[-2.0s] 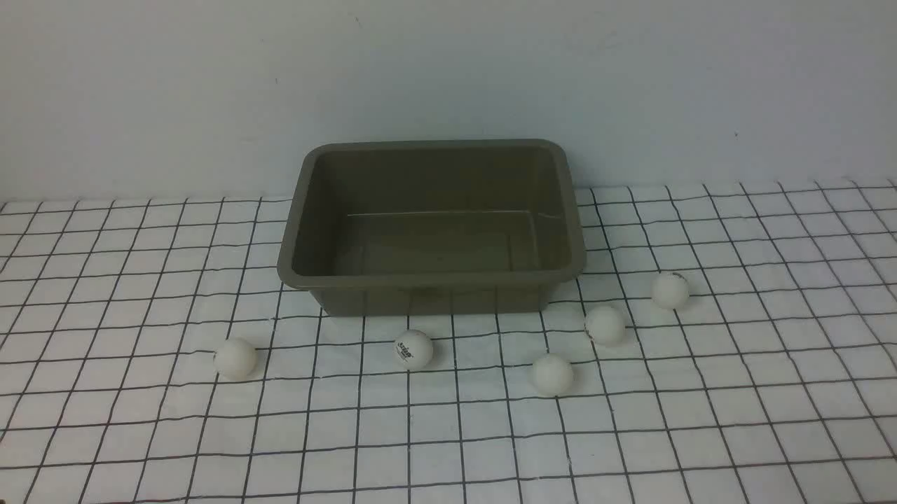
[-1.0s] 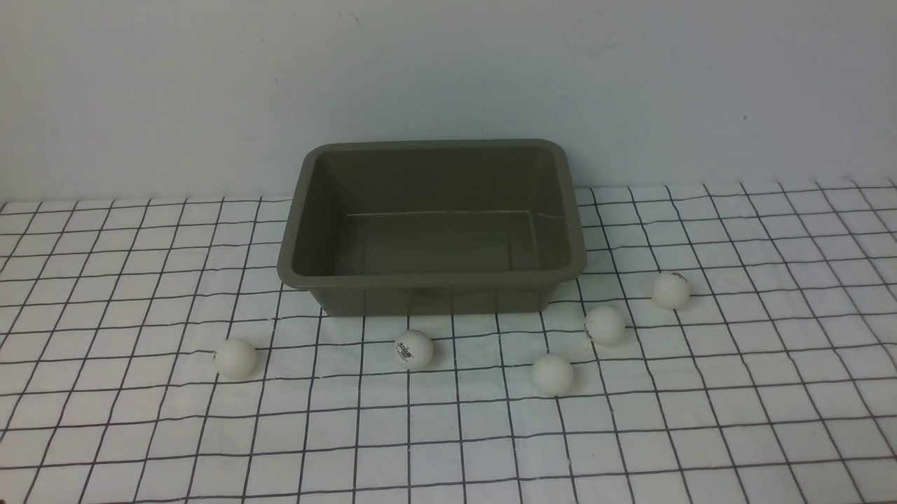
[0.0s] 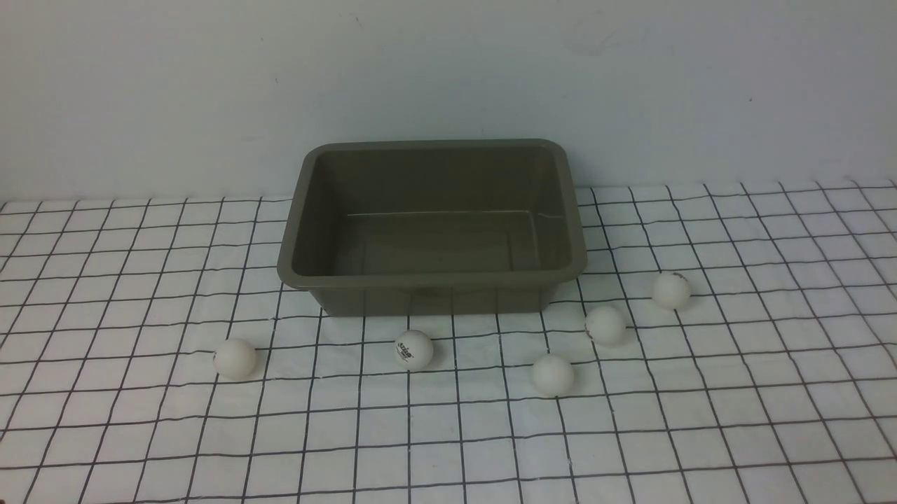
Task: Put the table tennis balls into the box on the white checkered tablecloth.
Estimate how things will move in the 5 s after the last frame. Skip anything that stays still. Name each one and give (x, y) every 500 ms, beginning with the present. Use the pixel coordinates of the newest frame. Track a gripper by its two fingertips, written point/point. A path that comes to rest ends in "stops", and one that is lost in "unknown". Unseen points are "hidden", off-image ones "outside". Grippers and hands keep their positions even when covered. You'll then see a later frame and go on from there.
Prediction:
white table tennis ball: (670, 290) (670, 290) (670, 290) (670, 290) (670, 290) (670, 290) (671, 290) (673, 259) (676, 183) (523, 197) (527, 167)
robot's right gripper: outside (870, 276)/(870, 276) (806, 189)/(806, 189) (706, 189)/(706, 189) (702, 242)/(707, 240) (656, 265)/(695, 250) (647, 280)/(686, 266) (651, 297)/(682, 285) (633, 179)/(666, 164) (498, 212)/(526, 193) (501, 169)/(532, 148)

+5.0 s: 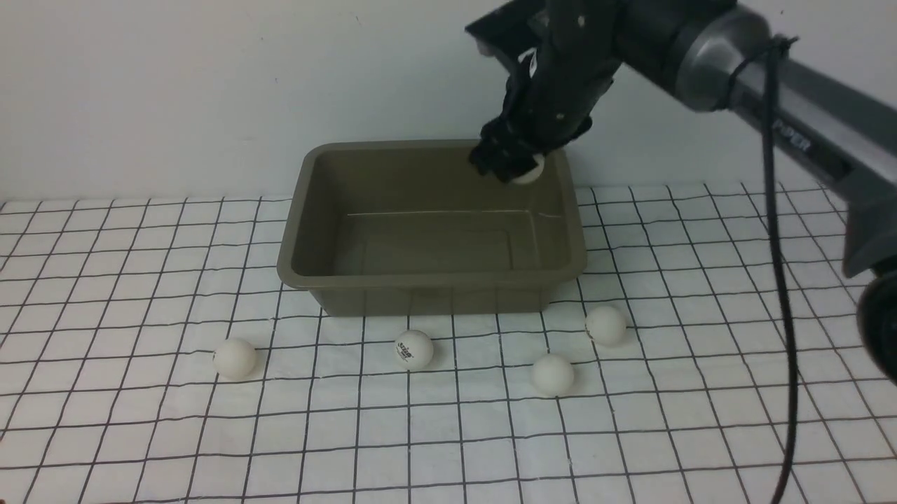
white table tennis ball: (527, 167) (520, 185) (517, 203) (526, 248) (519, 234) (515, 238) stops
white table tennis ball: (605, 325) (605, 325) (605, 325) (605, 325) (605, 325) (605, 325) (605, 325) (605, 325) (609, 327) (643, 333) (673, 209)
robot's right gripper: (501, 169)/(532, 148) (496, 162)/(526, 142) (493, 211)/(521, 192) (490, 219)/(524, 194) (566, 113)/(610, 89) (613, 267)/(656, 246) (605, 298)/(646, 276) (594, 320)/(632, 298) (583, 340)/(618, 319) (625, 344)/(653, 325) (616, 208)/(648, 189)

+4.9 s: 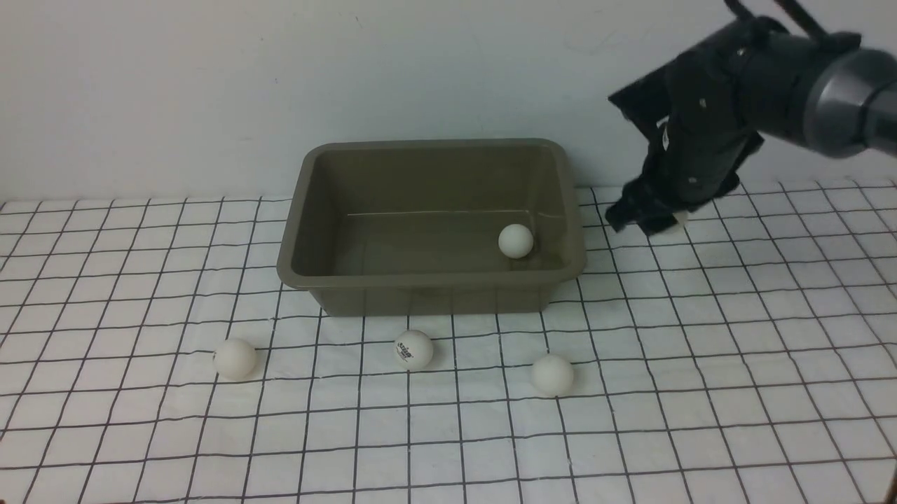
white table tennis ball: (673, 209) hidden hidden hidden hidden hidden (450, 281) (460, 281) stops
white table tennis ball: (552, 375) (552, 375) (552, 375) (552, 375) (552, 375) (552, 375) (552, 375) (554, 381) (583, 347) hidden hidden
robot's right gripper: (645, 227)/(677, 208) (514, 218)/(541, 198) (498, 235)/(526, 215) (509, 217)/(542, 193) (550, 264)/(590, 244) (536, 365)/(573, 340) (527, 379)/(560, 351) (533, 390)/(561, 368) (556, 360)/(585, 334) (474, 212)/(501, 188) (466, 240)/(491, 216)

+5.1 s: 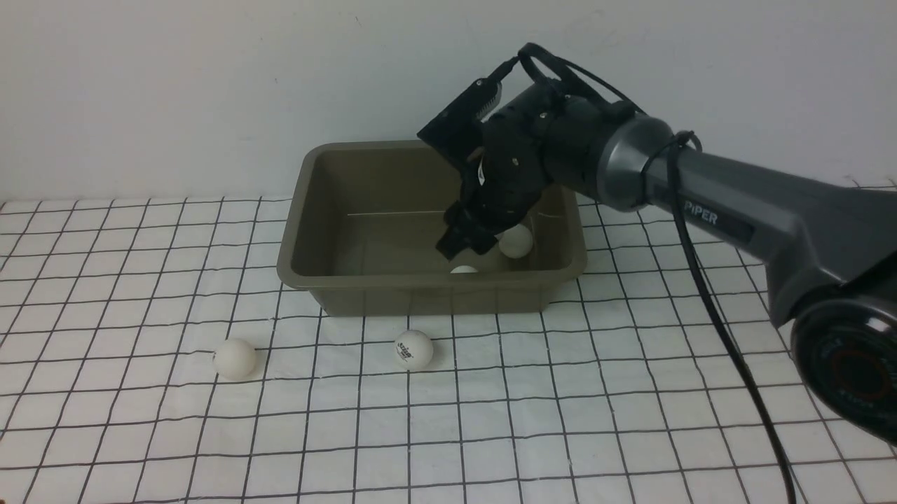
white table tennis ball: hidden hidden (485, 251) (478, 244) (464, 238) (449, 235) stops
robot's left gripper: outside outside outside outside outside outside (106, 295)/(107, 295) (148, 317)/(161, 317) (211, 311)/(250, 319) (215, 327)/(261, 339) (214, 353)/(258, 365)
robot's right gripper: (467, 238)/(492, 213) (469, 229)/(496, 204) (462, 224)/(492, 197) (490, 180)/(519, 150) outside (784, 42)/(784, 42) (894, 371)/(895, 370) outside outside stops

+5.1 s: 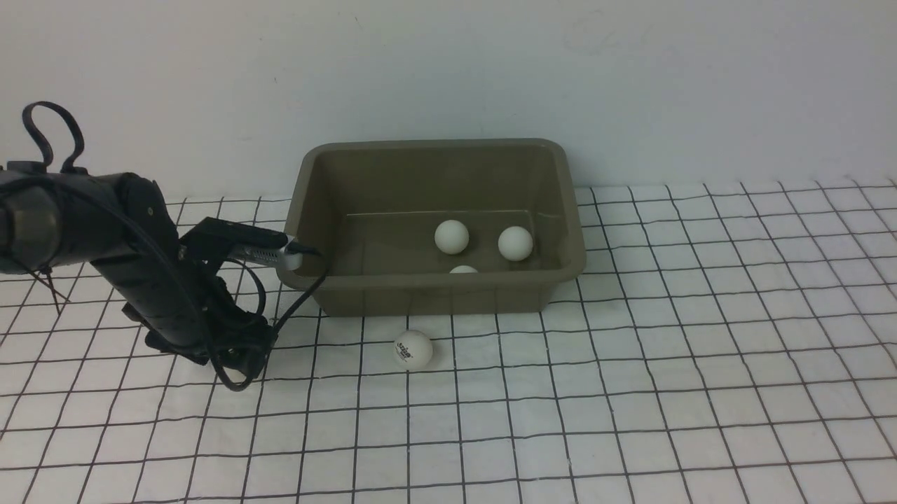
white table tennis ball: hidden hidden hidden (356, 219) (381, 260) (407, 264) (433, 267) (437, 260) stops
robot's left gripper: (215, 358)/(257, 369) (199, 355)/(232, 366) (311, 187)/(343, 198) (353, 214)/(381, 224) (348, 160)/(386, 171) (373, 221)/(421, 249) (370, 355)/(418, 377) (366, 342)/(412, 357) (371, 328)/(416, 341) (380, 325)/(425, 336) (384, 344)/(428, 354)

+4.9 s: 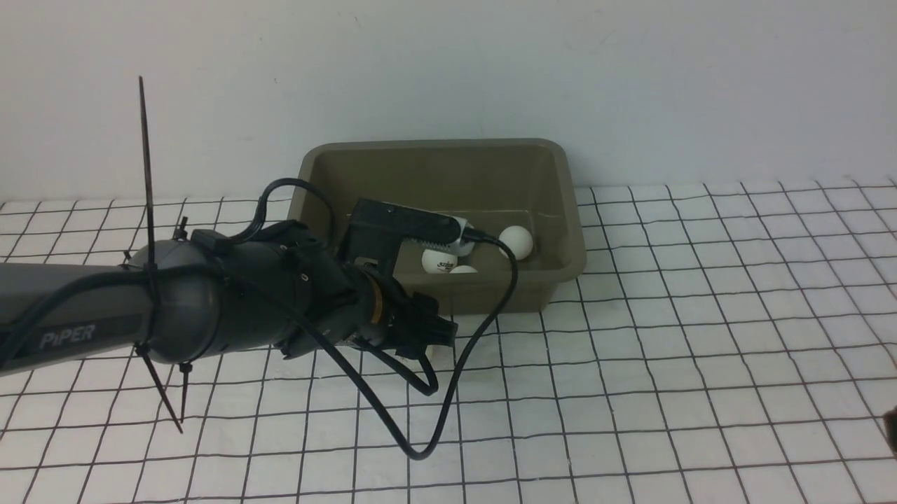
white table tennis ball with logo: (413, 350) hidden hidden hidden hidden hidden (399, 255) (403, 259) (405, 264) stops
robot's left gripper: (381, 343)/(426, 354) (396, 350)/(439, 360) (407, 363)/(440, 369) (440, 315)/(478, 327) (371, 182)/(405, 187) (366, 200)/(410, 208) (308, 112)/(313, 113) (238, 155)/(238, 155) (119, 228)/(119, 228) outside outside
robot's right gripper: outside outside outside outside outside (893, 424)/(893, 424) outside outside outside stops

